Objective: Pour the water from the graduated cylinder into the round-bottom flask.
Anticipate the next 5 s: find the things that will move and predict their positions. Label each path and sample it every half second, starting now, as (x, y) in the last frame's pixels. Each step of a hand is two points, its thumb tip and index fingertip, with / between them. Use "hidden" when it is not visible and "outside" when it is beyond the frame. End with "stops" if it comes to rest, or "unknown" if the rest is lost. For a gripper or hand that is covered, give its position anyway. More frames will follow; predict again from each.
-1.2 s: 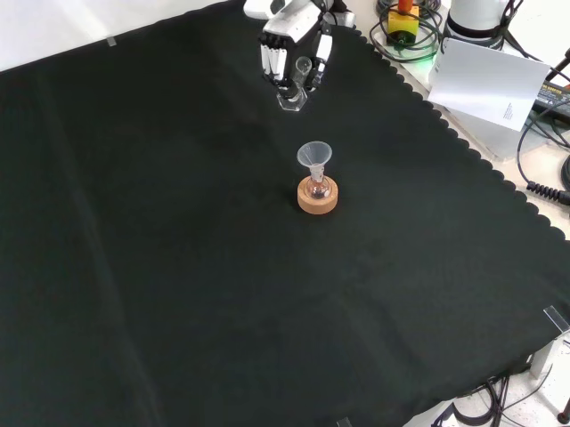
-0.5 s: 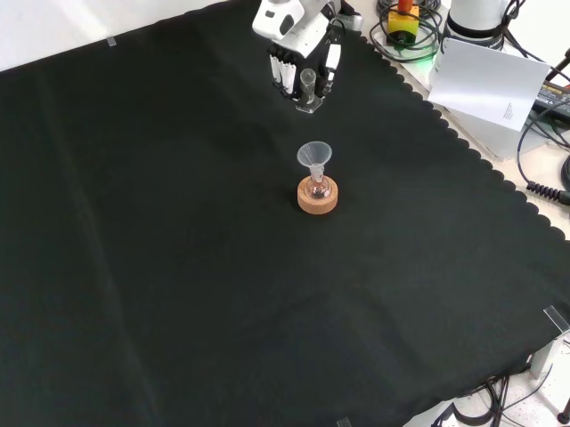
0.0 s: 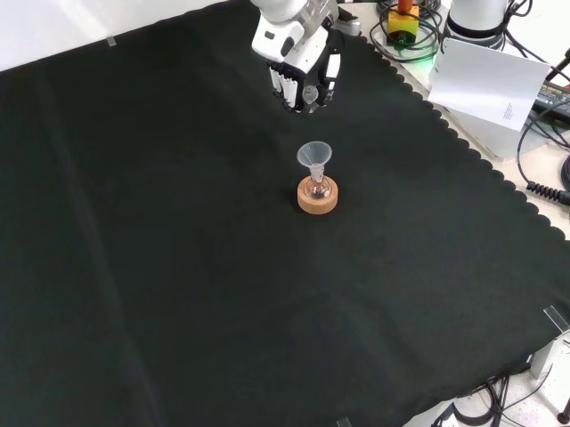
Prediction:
white five-fingered robot hand: (322, 101)/(302, 108) (321, 101)/(298, 111) (323, 103)/(300, 117) (323, 105)/(300, 120) (323, 107)/(300, 122) (322, 109)/(300, 125) stops

